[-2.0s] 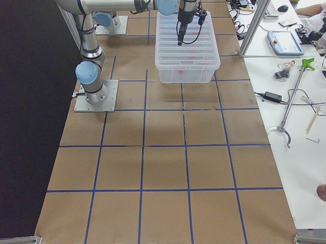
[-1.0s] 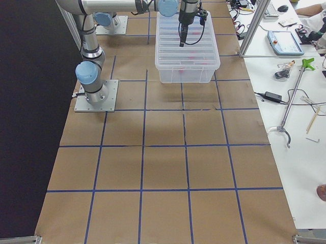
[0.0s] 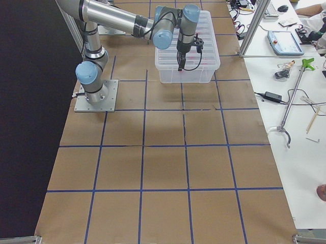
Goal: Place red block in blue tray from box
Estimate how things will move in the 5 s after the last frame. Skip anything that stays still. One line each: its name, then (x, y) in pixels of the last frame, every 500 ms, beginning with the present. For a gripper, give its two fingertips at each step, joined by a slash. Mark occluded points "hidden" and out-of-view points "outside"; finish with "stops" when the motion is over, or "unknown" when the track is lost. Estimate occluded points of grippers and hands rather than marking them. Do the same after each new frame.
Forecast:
clear plastic box lid: (186, 39) (186, 39) (186, 42) (187, 47) (187, 51) (188, 56) (188, 61) stops
robot's left gripper: outside outside outside outside outside outside outside outside outside outside (182, 4)/(172, 5)
robot's right gripper: (179, 60)/(180, 70) (178, 63)/(178, 73) (179, 70)/(179, 80) (179, 76)/(180, 87) (180, 83)/(181, 95) (179, 91)/(181, 103) (179, 94)/(180, 106) (181, 72)/(180, 84) (184, 45)/(182, 56) (184, 34)/(182, 44) (183, 33)/(181, 43)

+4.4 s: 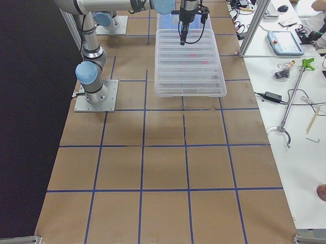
robot's left gripper: outside (182, 1)/(172, 4) (187, 16)/(176, 16) (188, 28)/(177, 28) (184, 34)/(174, 34) (180, 37)/(175, 37) (183, 28)/(178, 28) (185, 8)/(180, 8) outside (182, 4)/(178, 4) (179, 16)/(175, 16)
robot's right gripper: (184, 34)/(182, 45) (183, 33)/(181, 43) (182, 32)/(181, 42) (182, 31)/(182, 41) (183, 31)/(182, 41) (182, 32)/(182, 42) (182, 32)/(182, 42) (182, 32)/(182, 42) (185, 45)/(186, 57) (188, 78)/(190, 90) (187, 103)/(188, 117)

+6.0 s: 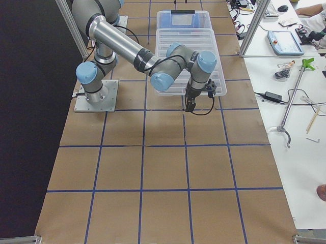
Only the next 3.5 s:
clear plastic box lid: (188, 60) (188, 55) (187, 49) (187, 44) (186, 40) stops
robot's left gripper: (185, 3)/(175, 4) outside outside outside outside stops
robot's right gripper: (187, 97)/(187, 111) (185, 89)/(185, 103) (183, 81)/(183, 93) (182, 74)/(181, 86) (182, 68)/(181, 79) (186, 56)/(186, 67) (187, 35)/(185, 45) (181, 32)/(180, 41)

